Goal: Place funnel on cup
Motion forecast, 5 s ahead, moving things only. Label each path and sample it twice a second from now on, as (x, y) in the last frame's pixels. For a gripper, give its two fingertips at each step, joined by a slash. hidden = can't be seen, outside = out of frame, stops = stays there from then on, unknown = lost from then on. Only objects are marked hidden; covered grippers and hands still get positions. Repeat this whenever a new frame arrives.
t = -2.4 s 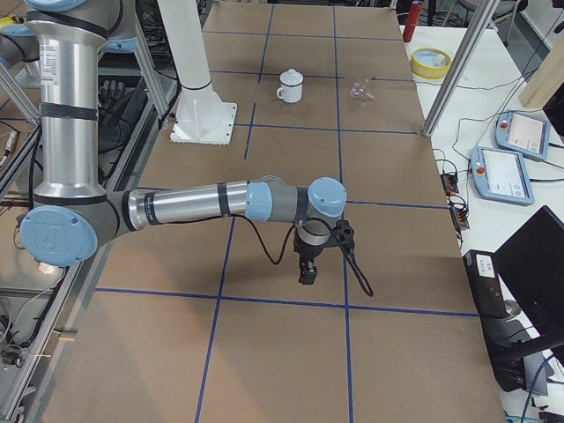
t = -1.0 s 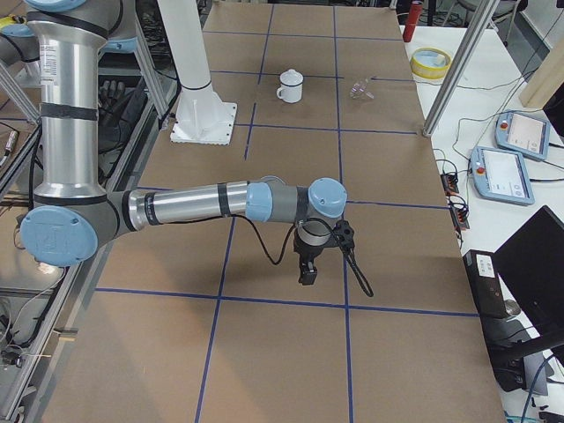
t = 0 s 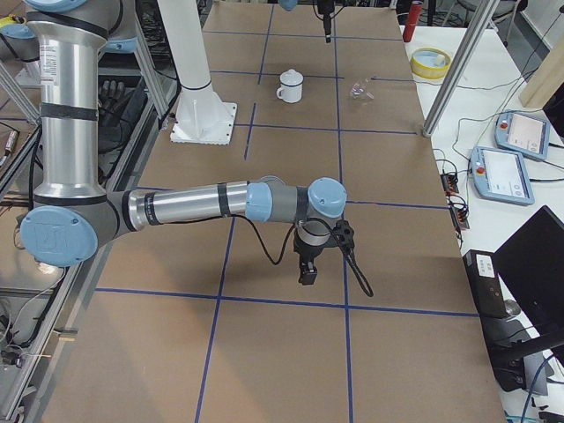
white lid with knob: (291, 76) (291, 76) (291, 76) (291, 76) (291, 76) (291, 76) (289, 70) (287, 59) (284, 49) (283, 57) (283, 76)
robot's left gripper: (325, 39)/(325, 46) (307, 59)/(310, 67) (295, 68)/(299, 77) (291, 71)/(294, 80) (289, 72)/(292, 81) (288, 73)/(290, 81) (286, 71)/(287, 74) (284, 50)/(285, 54) (280, 41)/(279, 45) (280, 64)/(279, 67) (280, 74)/(280, 78)

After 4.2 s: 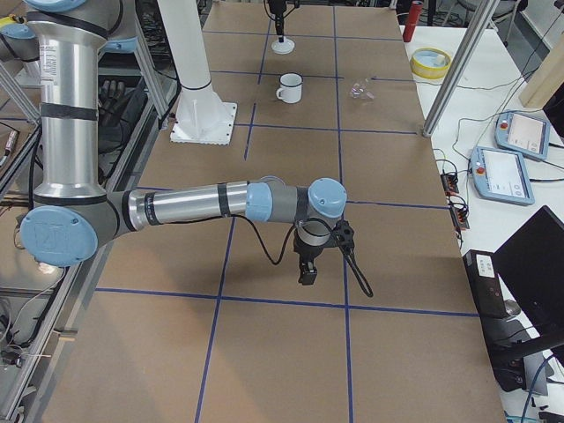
white lid with knob: (283, 45) (283, 64) (283, 78) stops
clear funnel: (361, 90) (361, 90) (361, 90) (361, 90) (361, 90) (361, 90) (361, 90) (361, 90) (362, 89) (363, 88) (360, 76)
robot's left gripper: (280, 48)/(280, 51) (280, 69)/(279, 73) (280, 75)/(280, 78) (281, 71)/(280, 78) (291, 56)/(292, 62) (313, 55)/(321, 56) (338, 74)/(352, 71) (353, 84)/(368, 78) (360, 87)/(373, 81) (366, 86)/(370, 84) (372, 72)/(373, 72)

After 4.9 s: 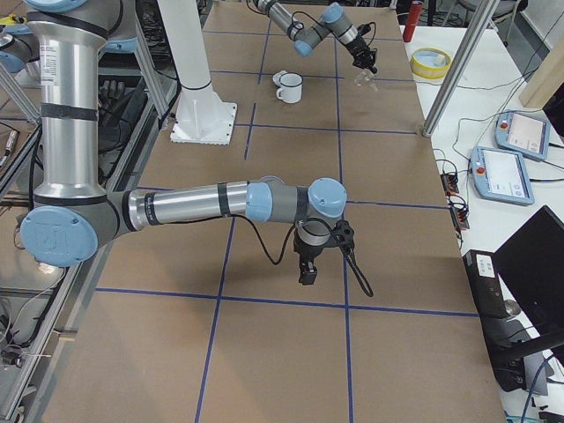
clear funnel: (366, 79) (340, 62) (315, 46) (299, 49) (292, 60) (290, 70) (291, 74) stops
robot's left gripper: (372, 76)/(372, 76) (358, 59)/(359, 59) (327, 44)/(327, 44) (305, 55)/(305, 56) (298, 75)/(299, 76) (294, 83)/(295, 83) (294, 85)/(294, 86) (294, 86)/(294, 86) (293, 86)/(294, 87) (292, 82)/(296, 88) (301, 54)/(305, 64)

